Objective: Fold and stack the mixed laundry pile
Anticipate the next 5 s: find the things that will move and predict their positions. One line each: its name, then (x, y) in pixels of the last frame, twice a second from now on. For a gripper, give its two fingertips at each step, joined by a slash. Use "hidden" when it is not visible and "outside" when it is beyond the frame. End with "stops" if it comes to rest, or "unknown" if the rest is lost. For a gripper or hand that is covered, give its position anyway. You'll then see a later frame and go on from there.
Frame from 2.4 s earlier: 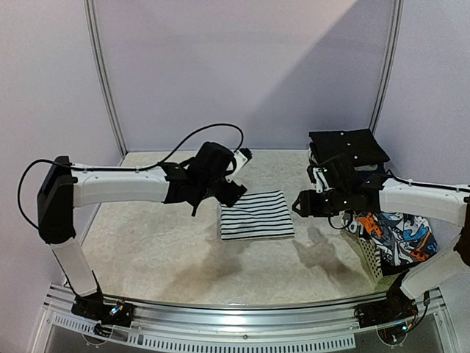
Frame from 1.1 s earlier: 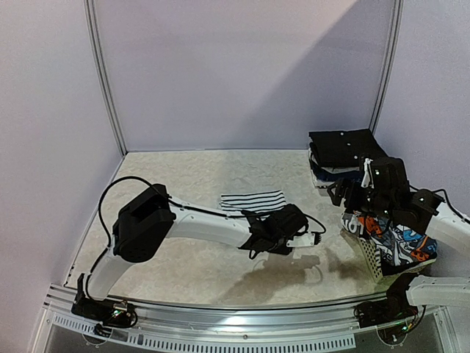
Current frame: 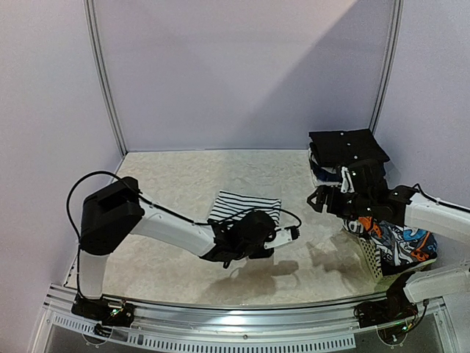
folded black-and-white striped garment: (242, 218) (240, 221) (239, 223) (240, 225) (241, 225) (243, 226) (245, 227) (250, 227) (260, 225) (276, 217) (293, 199)
robot's left gripper: (271, 233)/(271, 233) (263, 237)/(263, 237) (264, 230)/(264, 230) (264, 228)/(264, 228) (264, 227)/(264, 227) (265, 230)/(265, 230) (261, 236)/(269, 251) (254, 241)/(259, 248) (241, 236)/(258, 252) (218, 228)/(240, 248) (209, 227)/(232, 246)
robot's right gripper: (308, 199)/(332, 207) (279, 203)/(299, 215) (270, 210)/(287, 224) (266, 212)/(279, 225) (265, 211)/(276, 224) (271, 214)/(276, 219) (273, 214)/(274, 215) (278, 214)/(279, 214) (286, 208)/(287, 208) (294, 193)/(295, 193) (301, 171)/(302, 171)

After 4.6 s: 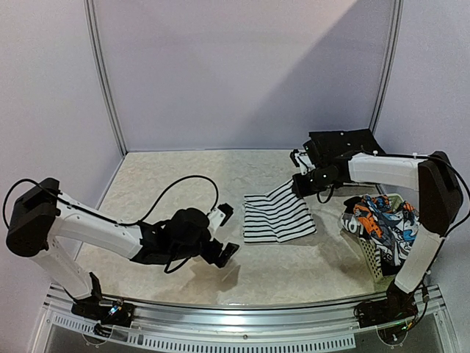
folded black-and-white striped garment: (278, 215) (295, 196) (302, 175) (311, 145) (323, 128) (335, 133) (338, 138) (341, 139) (344, 138) stops
robot's left gripper: (215, 228)/(238, 247) (208, 228)/(231, 247) (204, 230)/(227, 249) (200, 230)/(223, 249) (199, 232)/(221, 250) (200, 234)/(222, 252) (202, 234)/(224, 252) (204, 234)/(226, 252) (207, 233)/(229, 251) stops
robot's right gripper: (295, 190)/(296, 190) (302, 169)/(303, 168) (307, 148)/(308, 147) (315, 117)/(316, 116) (335, 96)/(337, 95) (348, 106)/(349, 105) (350, 114)/(351, 114) (354, 116)/(355, 115) (359, 118)/(360, 118) (362, 120)/(364, 118) (351, 126)/(366, 116)

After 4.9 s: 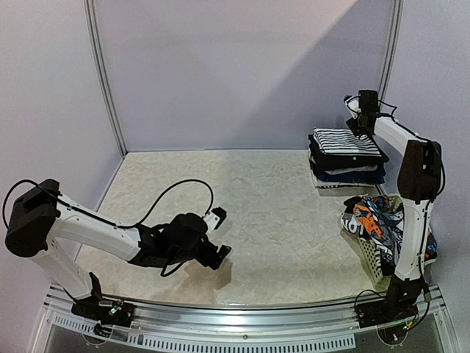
blue and orange patterned shorts: (394, 230) (394, 230) (394, 230) (394, 230) (394, 230) (394, 230) (394, 230) (394, 230) (392, 205) (344, 160) (257, 159)
robot's left gripper: (208, 232)/(230, 250) (199, 226)/(223, 243) (186, 222)/(212, 239) (180, 216)/(207, 233) (185, 218)/(212, 235) (192, 223)/(218, 240) (195, 224)/(221, 241) (197, 224)/(222, 242) (198, 224)/(224, 241) (199, 217)/(224, 235) (181, 190)/(208, 208)
robot's right gripper: (354, 125)/(368, 115) (325, 118)/(345, 104) (319, 127)/(345, 116) (333, 161)/(361, 163) (340, 196)/(368, 199) (349, 200)/(377, 204) (360, 182)/(384, 188) (368, 199)/(369, 200) (369, 149)/(370, 149) (316, 77)/(317, 77) (249, 57)/(250, 57)

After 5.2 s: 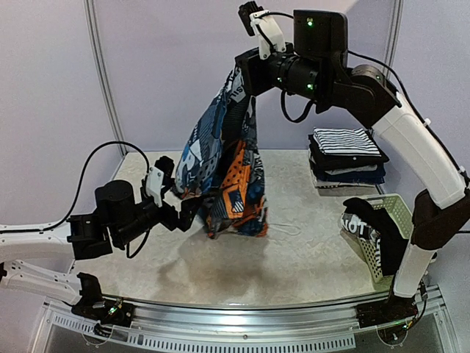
blue and orange patterned shorts: (224, 168) (208, 190) (204, 173) (219, 176) (237, 205) (241, 213) (241, 213) (239, 212) (225, 201) (198, 190) (196, 189)
robot's left gripper: (176, 181)/(203, 199) (181, 171)/(181, 171) (148, 116)/(148, 116) (159, 74)/(159, 74) (180, 158)/(199, 167) (164, 174)/(186, 177) (174, 217)/(189, 219) (181, 224)/(183, 224) (172, 151)/(172, 151) (129, 174)/(154, 179) (122, 211)/(142, 206)
robot's right gripper: (237, 61)/(238, 61) (238, 116)/(239, 115) (252, 88)/(253, 87) (279, 56)/(280, 56) (267, 150)/(285, 148) (271, 142)/(297, 140) (280, 175)/(307, 170) (287, 182)/(314, 178) (294, 175)/(322, 171) (280, 185)/(307, 182) (215, 222)/(238, 218)

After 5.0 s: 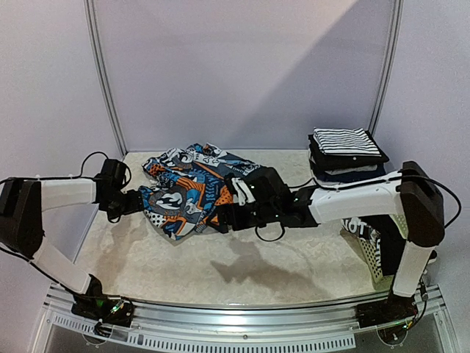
blue and orange patterned shorts: (196, 189) (196, 188) (196, 188) (195, 188) (189, 193) (187, 213) (187, 213) (187, 213) (187, 213) (194, 216) (206, 221)
robot's left gripper: (123, 212)/(143, 206) (131, 206)/(144, 196) (138, 197)/(146, 190) (130, 177)/(130, 177) (111, 174)/(111, 174) (97, 202)/(120, 188) (114, 195)/(134, 187) (129, 183)/(145, 177) (142, 183)/(144, 182) (155, 173)/(155, 173) (166, 151)/(183, 150)
robot's right gripper: (207, 221)/(230, 218) (192, 224)/(210, 230) (204, 223)/(208, 225) (232, 203)/(233, 203) (255, 180)/(259, 181) (255, 196)/(273, 196) (241, 222)/(261, 219) (247, 173)/(269, 174) (247, 184)/(258, 185) (259, 195)/(260, 195) (288, 216)/(301, 216)

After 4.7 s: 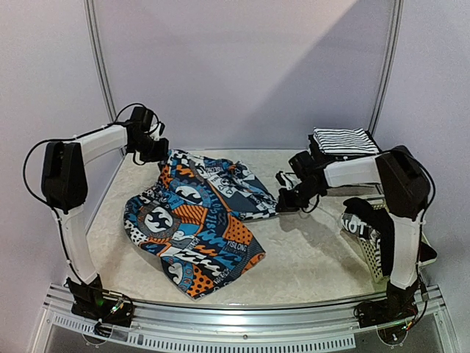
blue and orange patterned shorts: (198, 218) (213, 223) (213, 223) (213, 223) (213, 223) (214, 223) (215, 221) (215, 221) (212, 223) (202, 232) (202, 232)
robot's left gripper: (168, 158)/(168, 158) (155, 168)/(179, 169) (127, 203)/(152, 200) (128, 211)/(152, 204) (131, 210)/(149, 204) (134, 209)/(147, 204) (132, 213)/(145, 207) (133, 208)/(147, 199) (140, 199)/(140, 199) (108, 220)/(125, 201) (133, 173)/(147, 167)
robot's right gripper: (277, 210)/(278, 210) (284, 204)/(302, 203) (249, 168)/(267, 164) (248, 177)/(263, 172) (255, 170)/(258, 169) (268, 171)/(268, 171) (289, 160)/(301, 159) (253, 146)/(267, 144) (240, 178)/(251, 179) (255, 180)/(267, 182) (248, 193)/(263, 190)

